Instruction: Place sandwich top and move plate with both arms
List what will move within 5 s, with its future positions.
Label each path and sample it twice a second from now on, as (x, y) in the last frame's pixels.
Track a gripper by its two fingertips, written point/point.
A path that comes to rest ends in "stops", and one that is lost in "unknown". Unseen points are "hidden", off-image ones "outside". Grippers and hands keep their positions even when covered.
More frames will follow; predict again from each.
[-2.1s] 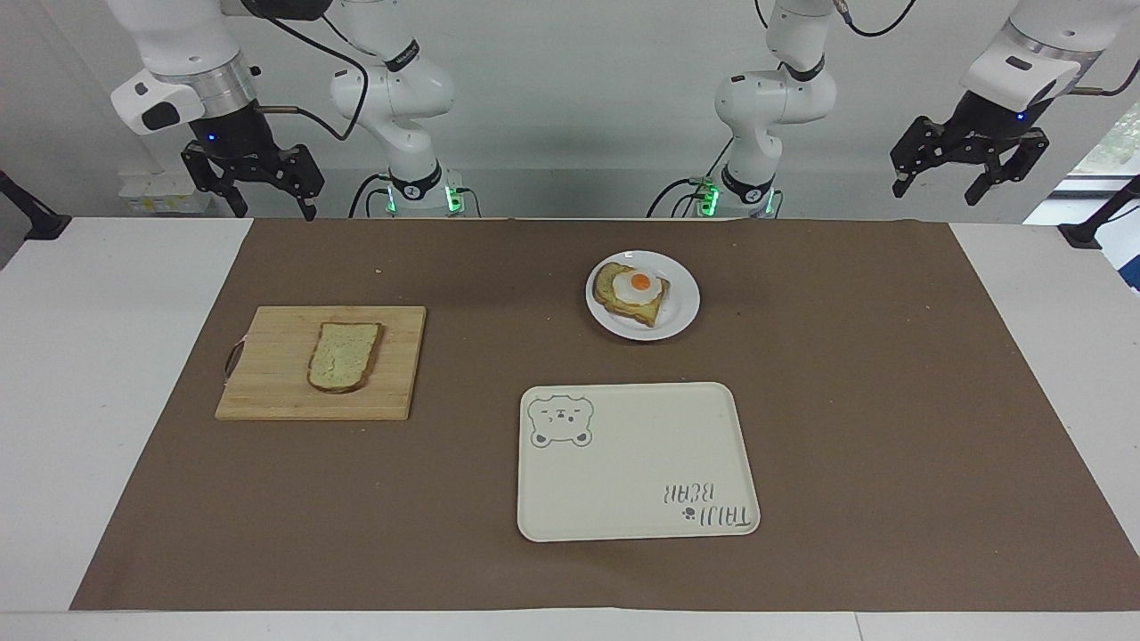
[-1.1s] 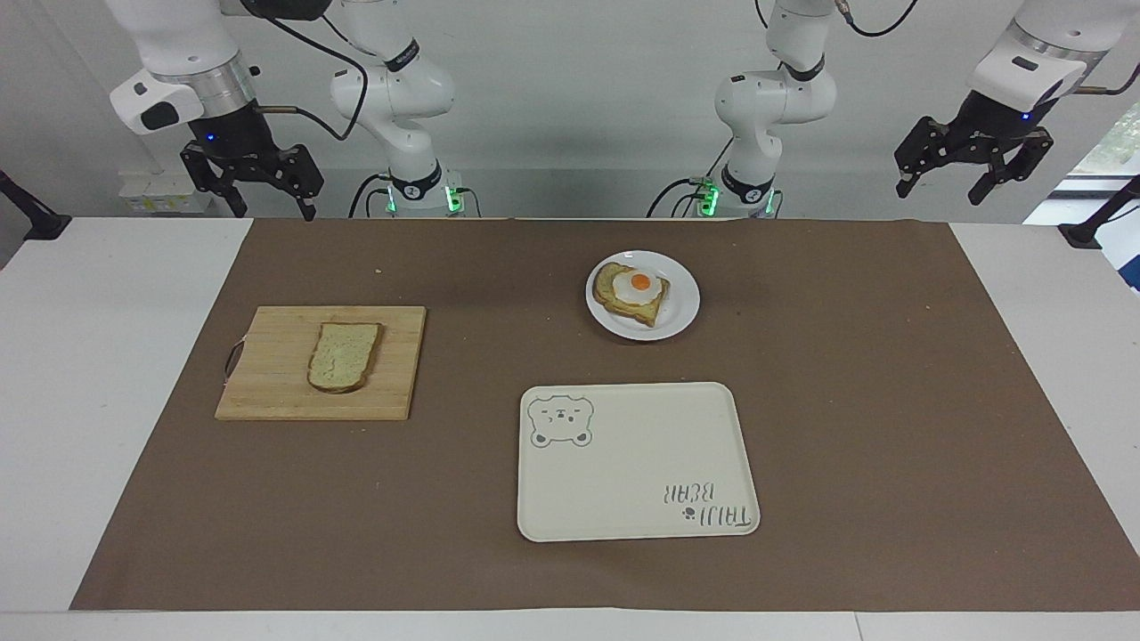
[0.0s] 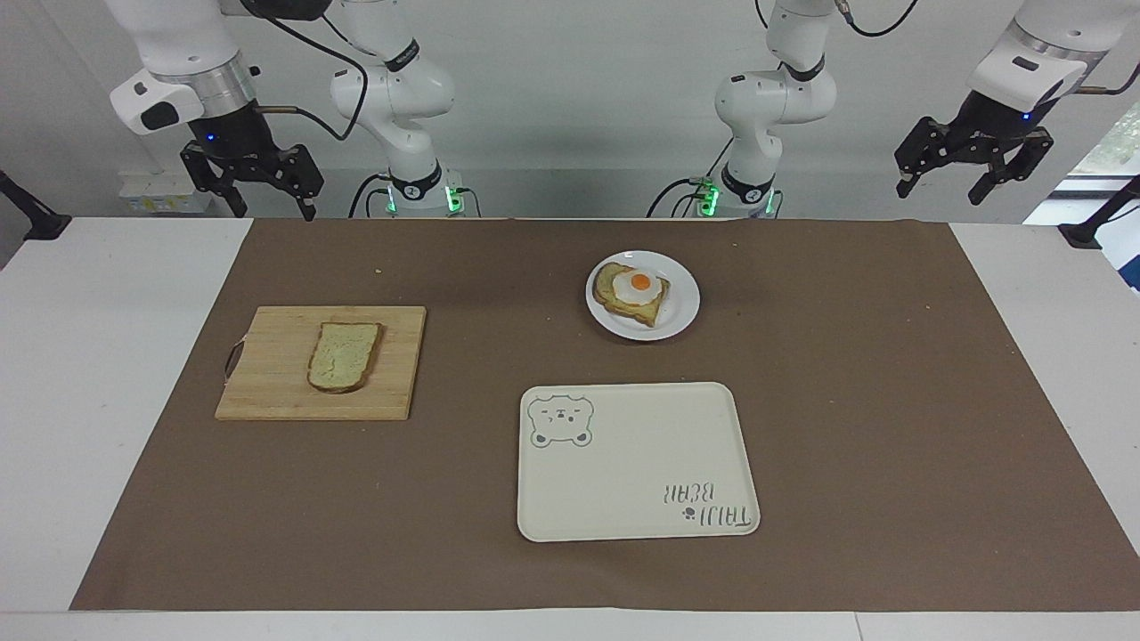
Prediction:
left gripper: (240, 215)/(310, 219) (240, 215)/(310, 219) (240, 215)/(310, 219) (240, 215)/(310, 219) (240, 215)/(310, 219) (241, 216)/(311, 220) (249, 233)/(316, 238) (259, 266)/(323, 272) (263, 313)/(322, 319) (274, 352)/(327, 358) (291, 360)/(333, 364)

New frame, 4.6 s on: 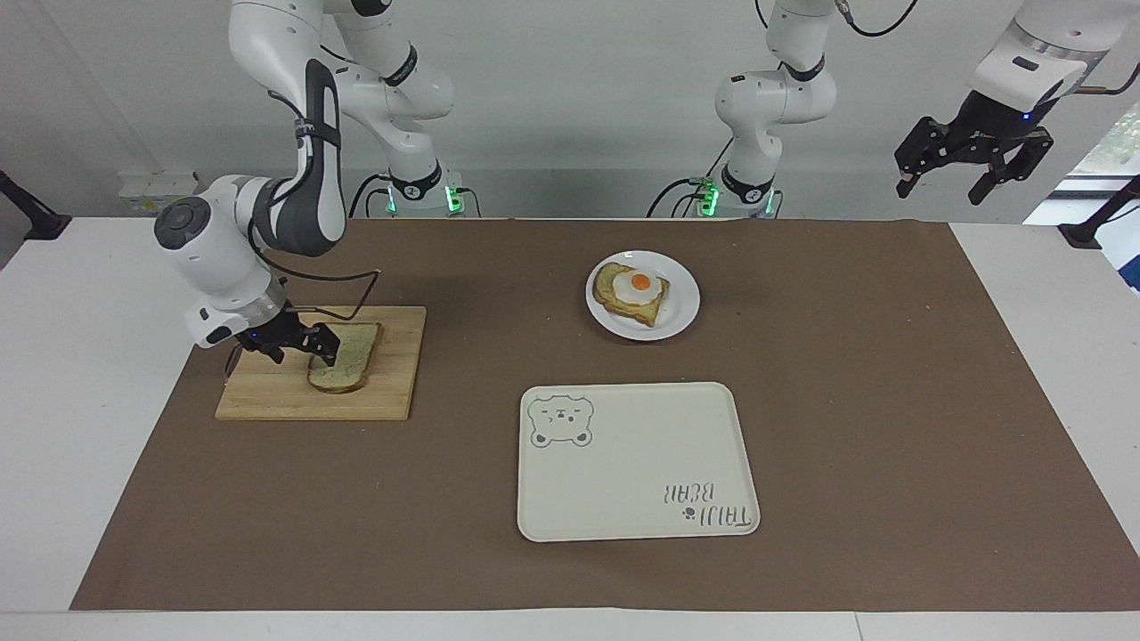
plain bread slice: (344, 356) (344, 356) (344, 356) (346, 358) (346, 350) (360, 317) (442, 306) (549, 296) (638, 286) (655, 293) (647, 296)
left gripper: (280, 360)/(331, 365) (295, 361)/(334, 364) (310, 362)/(334, 363) (318, 364)/(325, 360) (315, 352)/(321, 346) (330, 317)/(336, 312) (412, 308)/(419, 302) (521, 295)/(528, 290) (610, 284)/(617, 280) (632, 290)/(639, 284) (623, 297)/(630, 292)

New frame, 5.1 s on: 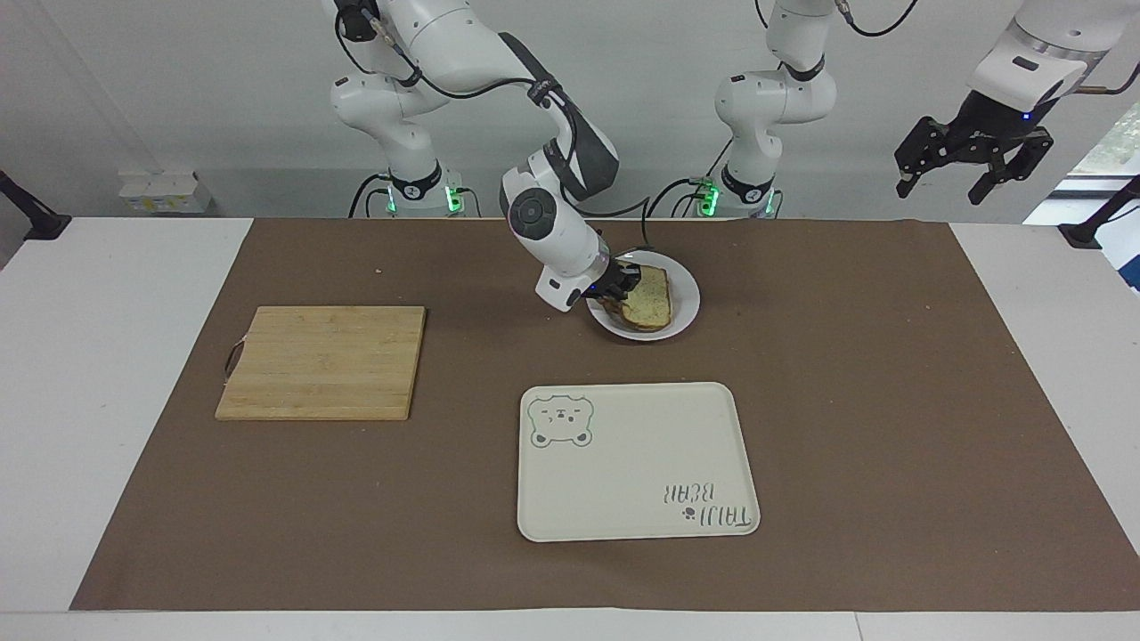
left gripper: (620, 299)/(627, 294) (598, 312)/(624, 304) (531, 333)/(582, 326) (469, 325)/(527, 321) (418, 300)/(483, 298) (377, 269)/(445, 272) (313, 247)/(380, 256) (248, 226)/(314, 237) (221, 214)/(285, 225) (244, 215)/(310, 223) (250, 215)/(318, 221)
right gripper: (901, 196)/(974, 203) (901, 196)/(974, 203) (894, 193)/(966, 202) (848, 197)/(909, 213) (778, 241)/(823, 264) (735, 258)/(766, 289) (714, 282)/(731, 304) (694, 287)/(706, 302) (680, 291)/(688, 300) (678, 290)/(684, 295) (686, 297)/(692, 303)

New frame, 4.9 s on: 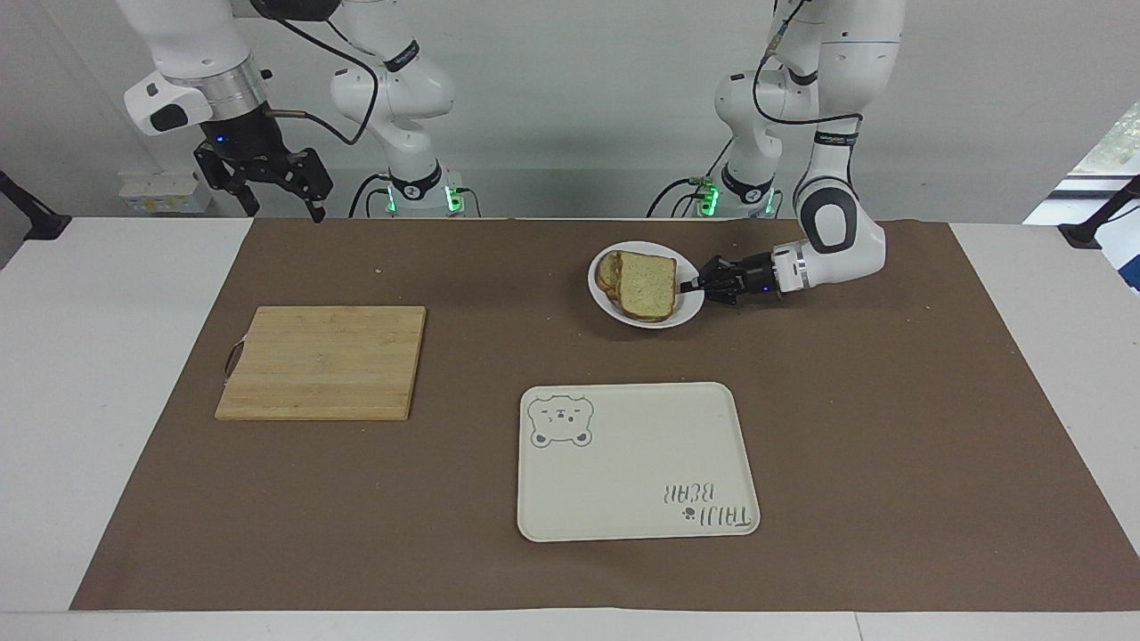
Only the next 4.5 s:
plain bread slice: (647, 285) (667, 326) (652, 396) (647, 445) (640, 450) (643, 455) stops
white round plate: (647, 285) (665, 325) (650, 391) (648, 438) (643, 444) stops
toast with fried egg: (634, 281) (650, 321) (634, 391) (630, 439) (627, 444) stops
right gripper: (680, 287)/(686, 292) (700, 321)/(707, 328) (689, 378)/(696, 385) (685, 420)/(693, 428) (682, 427)/(689, 434) (686, 433)/(698, 442) (735, 420)/(766, 437) (795, 387)/(848, 409) (859, 320)/(927, 342) (896, 229)/(971, 248)

